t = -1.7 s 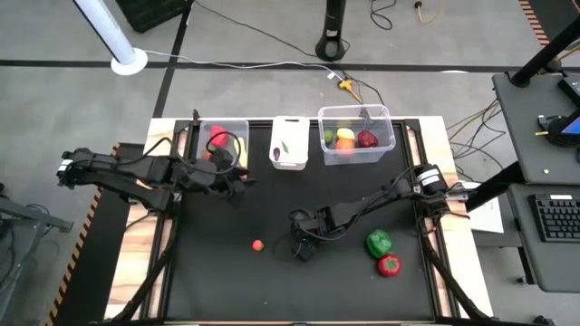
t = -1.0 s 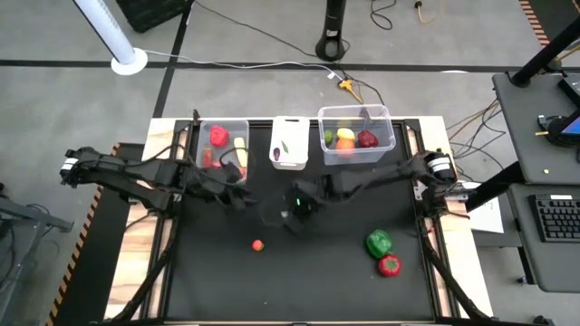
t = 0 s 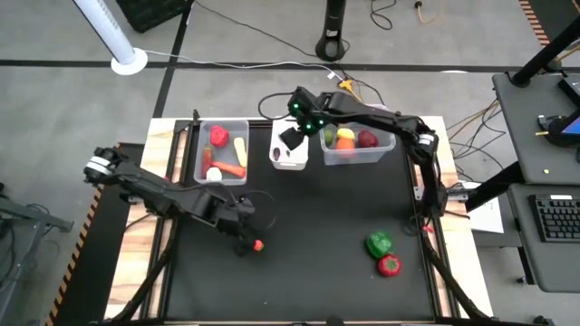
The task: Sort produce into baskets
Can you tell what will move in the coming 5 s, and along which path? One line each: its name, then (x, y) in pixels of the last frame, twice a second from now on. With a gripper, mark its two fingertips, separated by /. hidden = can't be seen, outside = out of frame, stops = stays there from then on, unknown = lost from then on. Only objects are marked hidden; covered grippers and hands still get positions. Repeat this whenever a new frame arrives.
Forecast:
small red strawberry: (257, 245) hidden (257, 245) hidden hidden (262, 225) (255, 192) (264, 165) (309, 143) (322, 134) (332, 145)
robot's left gripper: (244, 228)/(250, 238) (256, 238)/(262, 249) (254, 236)/(256, 250) (254, 239)/(257, 249) (261, 245)/(262, 247) (266, 231)/(266, 233) (250, 200)/(250, 202) (265, 169)/(265, 171) (309, 147)/(310, 148) (322, 137)/(322, 139) (336, 135)/(337, 138)
robot's right gripper: (291, 139)/(299, 133) (303, 161)/(311, 151) (307, 171)/(316, 160) (307, 174)/(315, 164) (310, 182)/(318, 170) (320, 182)/(328, 168) (339, 153)/(347, 141) (337, 160)/(345, 150) stops

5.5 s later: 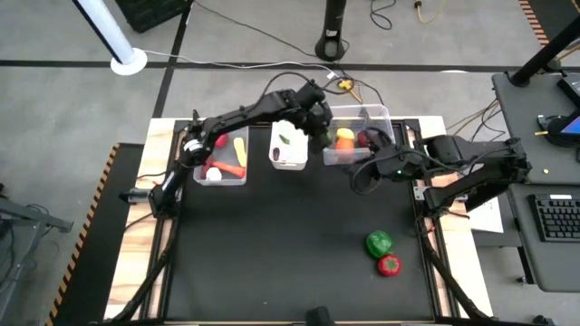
green bell pepper: (379, 243) (379, 243) (379, 243) (357, 236) (332, 229) (305, 212) (299, 203) (300, 204) (302, 202) (296, 194) (281, 182)
robot's left gripper: (328, 133)/(331, 142) (303, 136)/(305, 146) (278, 149)/(282, 158) (267, 160)/(272, 169) (261, 189)/(264, 200) (274, 203)/(275, 215) (284, 199)/(285, 221) (293, 194)/(295, 216) (295, 193)/(297, 211) (293, 192)/(295, 209) (274, 177)/(279, 192)
robot's right gripper: (343, 169)/(353, 163) (368, 214)/(381, 208) (371, 242)/(387, 228) (370, 247)/(384, 233) (355, 243)/(366, 233) (301, 213)/(304, 198) (300, 206)/(300, 187) (300, 207)/(300, 187) (300, 208)/(300, 185) (303, 207)/(303, 183) (311, 187)/(317, 169)

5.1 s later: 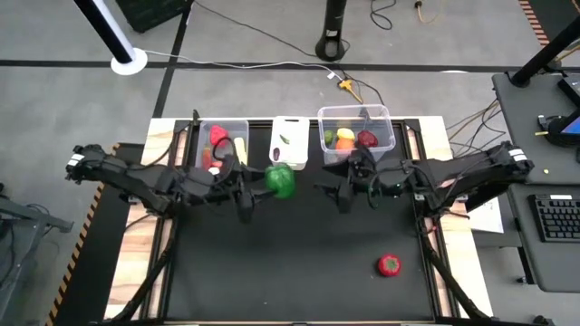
green bell pepper: (279, 180) (294, 143) (323, 128) (308, 131) (220, 139) (217, 148) (220, 154) stops
red tomato: (389, 264) (389, 264) (389, 264) (389, 264) (389, 264) (389, 264) (389, 264) (389, 264) (389, 264) (386, 264) (361, 223)
robot's left gripper: (271, 175)/(277, 189) (285, 137)/(292, 149) (316, 122)/(323, 133) (302, 126)/(309, 138) (218, 130)/(226, 142) (213, 146)/(222, 158) (218, 134)/(230, 147) (220, 112)/(234, 124) (215, 111)/(230, 122) (221, 114)/(235, 126) (230, 116)/(243, 129)
robot's right gripper: (314, 183)/(321, 167) (328, 170)/(338, 160) (333, 165)/(342, 157) (334, 167)/(344, 159) (334, 168)/(344, 159) (334, 173)/(343, 165) (356, 222)/(372, 218) (379, 267)/(399, 258) (380, 269)/(400, 261) (383, 267)/(399, 260) (352, 231)/(365, 227)

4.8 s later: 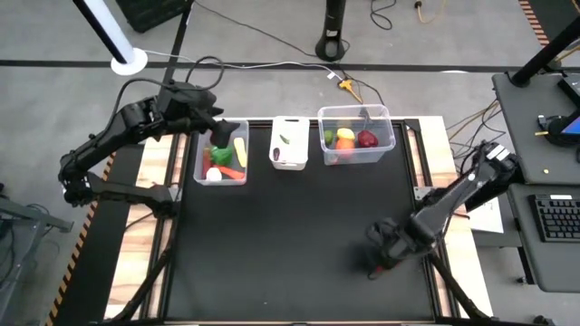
red tomato: (379, 261) (334, 166) (358, 117) (356, 120) (356, 129) stops
robot's left gripper: (224, 113)/(238, 125) (233, 125)/(247, 139) (233, 135)/(246, 150) (228, 139)/(242, 153) (229, 140)/(243, 154) (220, 171)/(228, 191) (229, 164)/(232, 185) (209, 149)/(208, 170) (222, 162)/(223, 180) (231, 171)/(235, 186) (232, 173)/(237, 188)
robot's right gripper: (376, 261)/(391, 255) (332, 167)/(344, 163) (349, 122)/(363, 115) (347, 125)/(361, 117) (345, 122)/(361, 113) (333, 153)/(342, 139) (349, 184)/(346, 164) (365, 192)/(358, 171) (367, 194)/(361, 173) (358, 202)/(356, 183) (359, 208)/(358, 190)

